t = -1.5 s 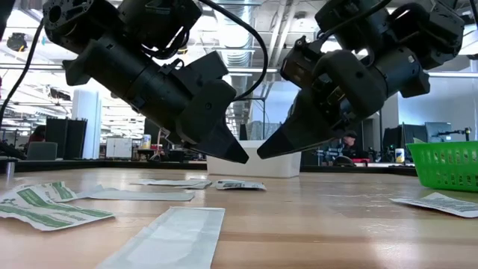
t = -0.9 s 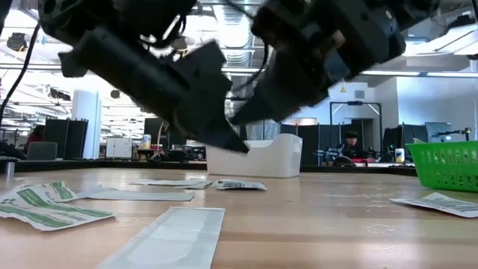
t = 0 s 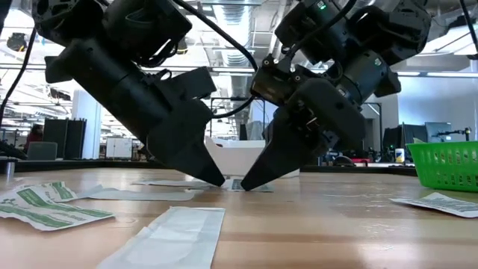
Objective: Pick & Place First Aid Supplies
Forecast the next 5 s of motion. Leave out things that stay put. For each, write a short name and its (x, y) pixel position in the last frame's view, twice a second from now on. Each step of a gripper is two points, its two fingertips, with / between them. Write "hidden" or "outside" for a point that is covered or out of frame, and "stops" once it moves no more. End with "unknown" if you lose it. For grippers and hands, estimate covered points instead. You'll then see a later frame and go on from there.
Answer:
small printed wipe packet: (248, 185) (249, 185) (251, 184) (251, 184) (251, 184) (252, 185) (253, 184) (253, 183) (249, 135) (242, 138) hidden
white wrapped bandage: (230, 183) (231, 183) (233, 183) (233, 183) (236, 184) (239, 184) (243, 184) stops
robot's left gripper: (217, 175)/(223, 178) (231, 166)/(238, 166) (234, 164)/(241, 163) (237, 169)/(243, 166) (237, 166)/(244, 165) (230, 178)/(237, 176) (242, 186)/(244, 186) (242, 182)/(242, 182) (252, 92)/(252, 92) (240, 129)/(242, 129) (264, 83)/(268, 77)
robot's right gripper: (247, 185)/(247, 185) (246, 196)/(246, 196) (246, 197)/(246, 197) (246, 196)/(246, 196) (246, 196)/(246, 196) (246, 196)/(246, 196) (244, 194)/(244, 194) (281, 141)/(281, 141) (383, 120)/(383, 120) (340, 114)/(340, 114) (372, 88)/(365, 93)

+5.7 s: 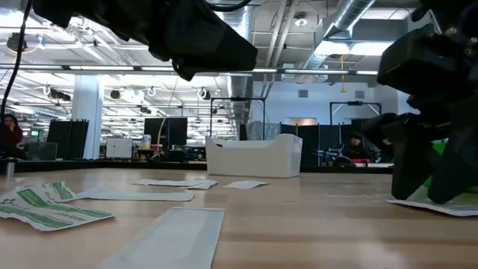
small printed wipe packet: (441, 204) (435, 200) (387, 168) (339, 137) (306, 116) (295, 113) (277, 121) (245, 118) hidden hidden hidden
robot's left gripper: (257, 59)/(258, 50) (259, 66)/(261, 58) (271, 100)/(277, 91) (288, 121)/(297, 110) (292, 113)/(300, 102) (294, 112)/(296, 109) (279, 109)/(279, 109) (240, 119)/(248, 117) (258, 120)/(262, 111) (190, 146)/(193, 146) (190, 176)/(197, 181)
robot's right gripper: (440, 216)/(405, 213) (408, 209)/(404, 208) (313, 120)/(313, 120) (307, 109)/(307, 109) (302, 104)/(302, 104) (298, 97)/(297, 97) (313, 136)/(313, 131) (313, 144)/(312, 141) (320, 148)/(317, 146) (317, 145)/(315, 145) (315, 143)/(313, 143)

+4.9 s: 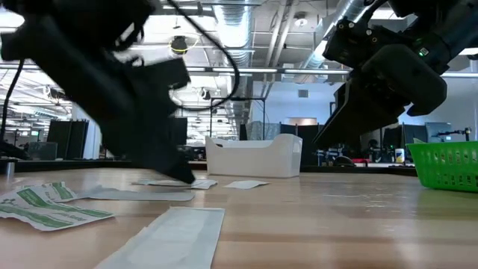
white and green wrapped bandage: (169, 182) (171, 182) (184, 184) (187, 184) (193, 182) (238, 140) (245, 123) (252, 104) (252, 106) (258, 110) (303, 130)
white wrapped bandage: (200, 184) (208, 182) (223, 184) (229, 185) (232, 185) (238, 185) stops
white wrapped bandage: (246, 185) (246, 185) (255, 185) (258, 185) (259, 185) (268, 185) stops
robot's left gripper: (189, 168)/(195, 172) (203, 178)/(203, 178) (236, 149)/(237, 149) (221, 179)/(228, 182) (226, 183)/(226, 183) (273, 126)/(273, 126) (282, 101)/(282, 101) (290, 77)/(290, 77) (289, 79)/(290, 79) (287, 85)/(289, 84) (283, 93)/(288, 89)
robot's right gripper: (315, 143)/(314, 143) (315, 143)/(313, 143) (307, 134)/(306, 135) (309, 135)/(307, 136) (309, 135)/(307, 136) (301, 130)/(300, 133) (284, 105)/(287, 116) (279, 99)/(280, 110) (277, 100)/(277, 104) (281, 100)/(281, 100) (324, 137)/(324, 137)

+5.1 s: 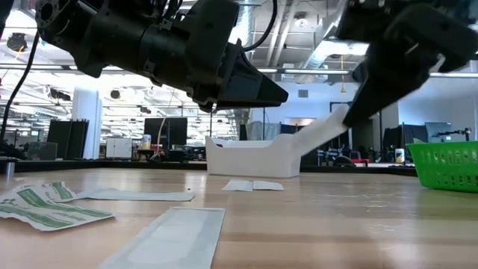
white and green wrapped bandage: (314, 134) (369, 137) (424, 139) (457, 140) stops
white wrapped bandage: (238, 185) (238, 185) (238, 185) (238, 185) (238, 185) (232, 182) (255, 142) (258, 115) (259, 107) (266, 110) (272, 113)
robot's left gripper: (283, 95)/(288, 91) (282, 97)/(287, 93) (282, 98)/(287, 94) (277, 108)/(282, 105) (241, 165)/(250, 167) (235, 183)/(238, 184) (270, 114)/(271, 114) (269, 91)/(269, 91) (268, 83)/(268, 83) (270, 83)/(270, 83) (273, 79)/(273, 78)
robot's right gripper: (341, 128)/(341, 128) (473, 97)/(473, 97) outside (427, 74)/(424, 76) (382, 59)/(379, 63) (377, 56)/(375, 61) (323, 109)/(326, 110) (312, 93)/(310, 100) (305, 71)/(301, 83) (276, 82)/(274, 97) (274, 99)/(273, 102)

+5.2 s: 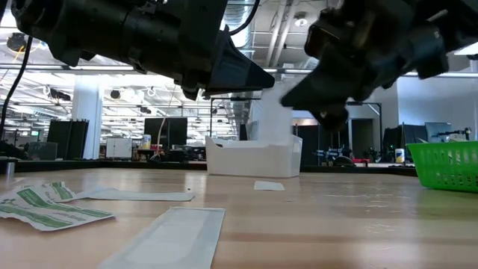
white wrapped bandage: (268, 185) (268, 185) (268, 185) (268, 185) (268, 185) (268, 185) (278, 179) (302, 162) (329, 138) (359, 117) (403, 108)
robot's left gripper: (273, 79)/(274, 78) (269, 86)/(274, 82) (269, 87)/(274, 83) (272, 89)/(277, 85) (277, 143)/(283, 139) (266, 176)/(273, 175) (265, 179)/(266, 179) (296, 138)/(296, 138) (319, 106)/(319, 106) (328, 84)/(328, 84) (326, 87)/(329, 84)
robot's right gripper: (281, 97)/(281, 97) (440, 97)/(439, 97) outside (456, 77)/(449, 85) (387, 89)/(383, 95) (386, 101)/(381, 106) (384, 98)/(380, 103) (351, 113)/(350, 118) (339, 110)/(338, 116) (341, 111)/(340, 114) (394, 95)/(394, 95)

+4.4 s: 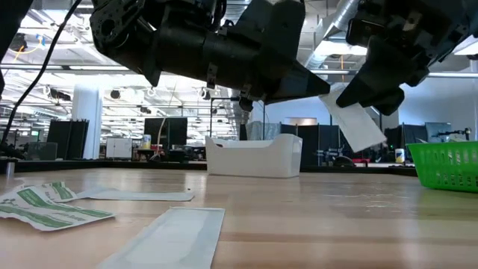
white wrapped bandage: (353, 118) (400, 109) hidden hidden (471, 134) stops
white wrapped bandage: (137, 195) (137, 195) (137, 195) (137, 195) (137, 195) (137, 195) (137, 195) (137, 195) (166, 178) (248, 126) (272, 107)
robot's left gripper: (329, 84)/(329, 84) (326, 86)/(329, 84) (325, 89)/(329, 85) (324, 89)/(329, 86) (325, 89)/(329, 86) (339, 72)/(343, 69) (206, 107)/(209, 103) (115, 148)/(115, 146) (106, 191)/(105, 193) (242, 102)/(242, 102) (248, 115)/(248, 115)
robot's right gripper: (339, 110)/(339, 115) (377, 98)/(377, 98) outside outside outside/(470, 114) (427, 5)/(411, 13) (364, 77)/(350, 79) (350, 132)/(328, 131) (330, 123)/(315, 125) (294, 104)/(290, 113) (305, 111)/(300, 119)

